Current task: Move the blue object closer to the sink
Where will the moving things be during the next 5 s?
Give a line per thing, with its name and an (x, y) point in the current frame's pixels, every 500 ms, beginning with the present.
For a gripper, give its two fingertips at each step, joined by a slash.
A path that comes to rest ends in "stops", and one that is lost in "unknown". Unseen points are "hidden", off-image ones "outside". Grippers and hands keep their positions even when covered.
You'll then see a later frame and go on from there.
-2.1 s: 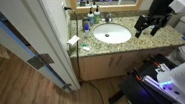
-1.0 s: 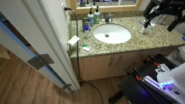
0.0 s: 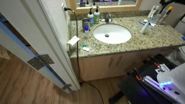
gripper: (182, 17)/(163, 12) (183, 17)/(165, 11) outside/(177, 15) outside/(179, 17) outside/(182, 20) outside outside/(184, 25) (184, 34)/(183, 29) (179, 38)/(180, 34) (180, 38)/(179, 34) (179, 37)/(174, 33)

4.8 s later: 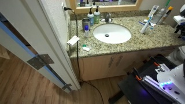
gripper: (179, 38)/(176, 33) (181, 37)/(175, 33) (179, 37)/(176, 32) outside outside outside outside outside outside outside outside

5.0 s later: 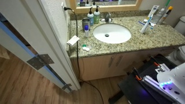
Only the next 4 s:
small blue object: hidden hidden (172, 0) (163, 0) (151, 10) (147, 15) (141, 21) (140, 21) (139, 23)
gripper: outside outside (175, 1)/outside (163, 1)/outside (152, 13)/(151, 11) (149, 17)/(148, 15) (142, 23)/(142, 21) stops

